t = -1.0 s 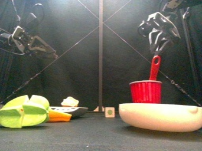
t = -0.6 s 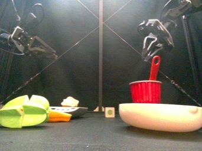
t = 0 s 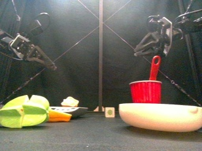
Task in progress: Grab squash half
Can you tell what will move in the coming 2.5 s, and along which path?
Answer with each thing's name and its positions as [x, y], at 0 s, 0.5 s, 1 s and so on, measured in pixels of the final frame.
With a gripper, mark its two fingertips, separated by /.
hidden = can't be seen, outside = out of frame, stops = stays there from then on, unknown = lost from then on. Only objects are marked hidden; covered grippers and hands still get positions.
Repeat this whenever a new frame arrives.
robot's left gripper: [55, 68]/[51, 65] [63, 72]/[63, 67] [66, 93]/[68, 93] [71, 103]/[73, 104] [72, 103]/[73, 104] [76, 93]/[77, 93]
robot's right gripper: [137, 45]/[137, 53] [142, 38]/[139, 47] [146, 40]/[143, 49] [147, 42]/[144, 50] stops

